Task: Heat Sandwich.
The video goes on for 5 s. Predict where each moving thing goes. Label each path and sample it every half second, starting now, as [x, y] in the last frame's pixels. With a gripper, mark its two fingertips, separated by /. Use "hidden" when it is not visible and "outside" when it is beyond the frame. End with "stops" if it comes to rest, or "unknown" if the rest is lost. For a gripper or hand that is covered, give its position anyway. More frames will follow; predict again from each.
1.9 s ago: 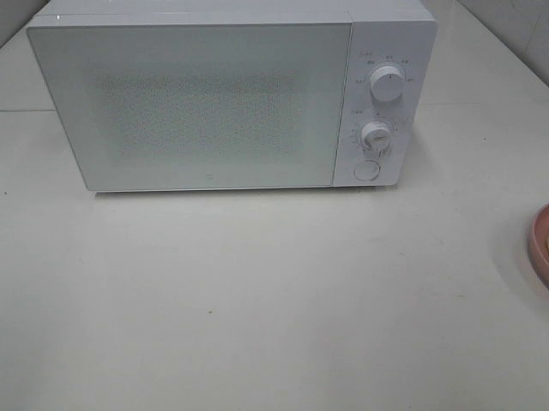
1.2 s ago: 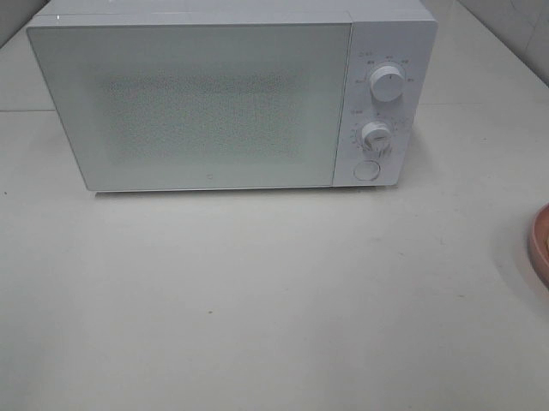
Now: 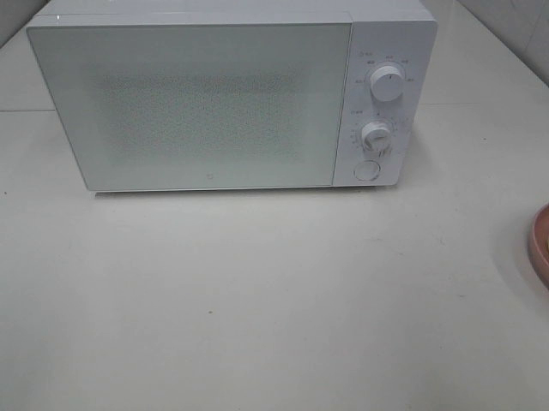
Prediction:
black robot gripper: outside outside outside [517, 117]/[522, 104] [467, 149]/[472, 133] [440, 173]/[450, 153] [414, 197]/[429, 172] [396, 217]/[414, 187] [423, 226]/[428, 178] [433, 227]/[433, 192] [425, 222]/[426, 208]

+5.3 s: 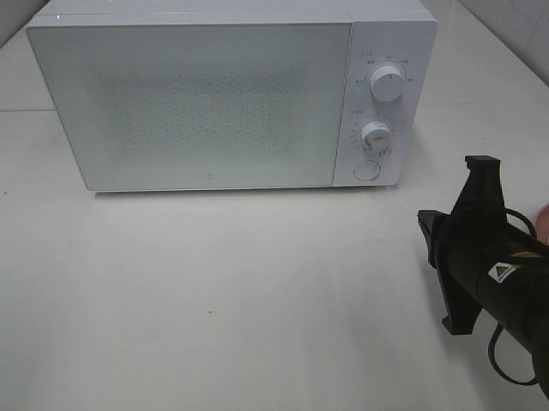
white microwave door: [199, 106] [199, 106] [199, 106] [199, 106] [199, 106] [199, 106] [199, 106] [199, 106] [183, 136] [140, 175] [116, 190]
black robot gripper: [421, 220]/[422, 213] [398, 208]/[399, 201] [375, 195]/[376, 188] [365, 187]/[366, 180] [365, 182]/[366, 175] [365, 177]/[366, 171] stops

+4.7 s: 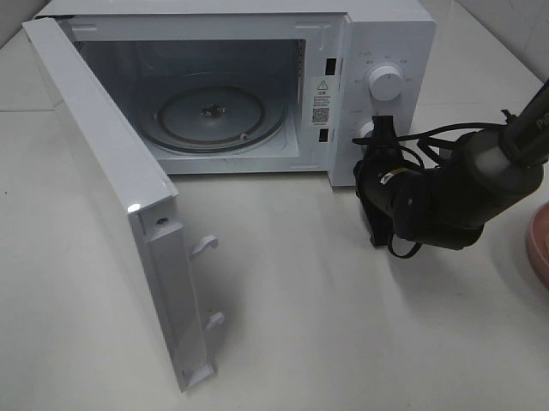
white microwave door: [119, 188] [114, 191] [109, 194] stops
black robot gripper: [364, 173]/[365, 168] [366, 172]/[367, 167] [369, 171]/[370, 165] [380, 199]/[382, 193] [390, 226]/[393, 220] [437, 260]/[448, 257] [478, 276]/[505, 268] [490, 272]/[520, 261] [503, 268]/[536, 254] [512, 266]/[547, 248] [500, 286]/[542, 257]

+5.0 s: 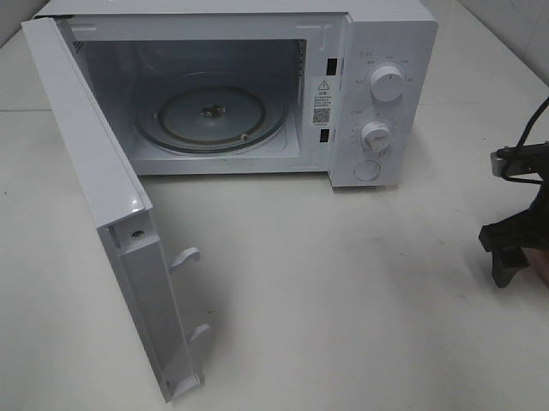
pink plate: [546, 246] [546, 246] [546, 246] hidden hidden hidden [547, 248] [542, 250] [525, 240] [508, 234] [468, 230]
sandwich: hidden hidden hidden hidden hidden hidden hidden [543, 245] [524, 228] [506, 217] [466, 214]
black robot gripper: [500, 286]/[542, 257] [504, 291]/[544, 261] [538, 283]/[546, 271] [541, 286]/[547, 273] [539, 286]/[546, 272] [534, 285]/[543, 271] [530, 285]/[540, 271] [504, 296]/[515, 279] [501, 297]/[510, 279] [500, 301]/[507, 281] [483, 289]/[487, 269]

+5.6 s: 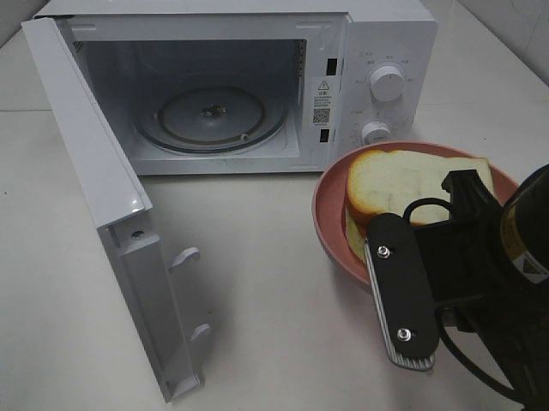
pink plate: [420, 224] [391, 230] [361, 236] [330, 227] [299, 206] [268, 186] [253, 176] [238, 166] [227, 152] [217, 132] [210, 123]
sandwich: [418, 210] [386, 217] [354, 223] [323, 214] [293, 194] [263, 175] [249, 167] [234, 158] [223, 144] [212, 124] [206, 115]
black robot gripper: [462, 274]/[464, 255] [443, 277]/[445, 257] [423, 279]/[425, 259] [393, 265]/[395, 246] [355, 239]/[358, 222] [317, 213]/[320, 198] [300, 200]/[303, 186] [283, 187]/[286, 174] [267, 174]/[269, 161] [253, 155]/[254, 143] [239, 147]/[241, 135]

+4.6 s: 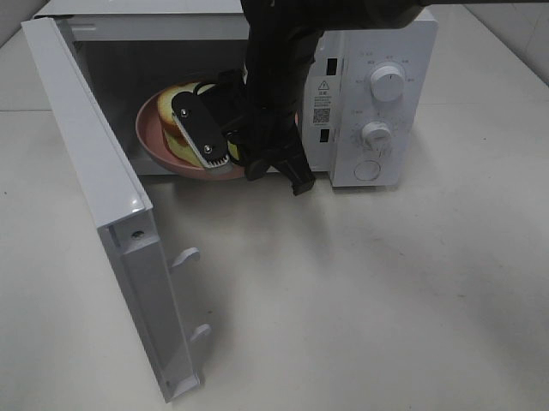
pink plate: [215, 128] [208, 122] [212, 111] [213, 105] [212, 105] [212, 111] stops
sandwich: [210, 120] [205, 114] [209, 104] [211, 98] [208, 98] [208, 104] stops
black robot gripper: [250, 152]/[251, 140] [237, 146]/[238, 134] [235, 136]/[237, 124] [235, 131]/[237, 120] [232, 131]/[234, 118] [229, 139]/[231, 117] [227, 141]/[231, 109] [234, 148]/[236, 112] [243, 159]/[245, 120] [258, 173]/[261, 130] [272, 179]/[274, 135]

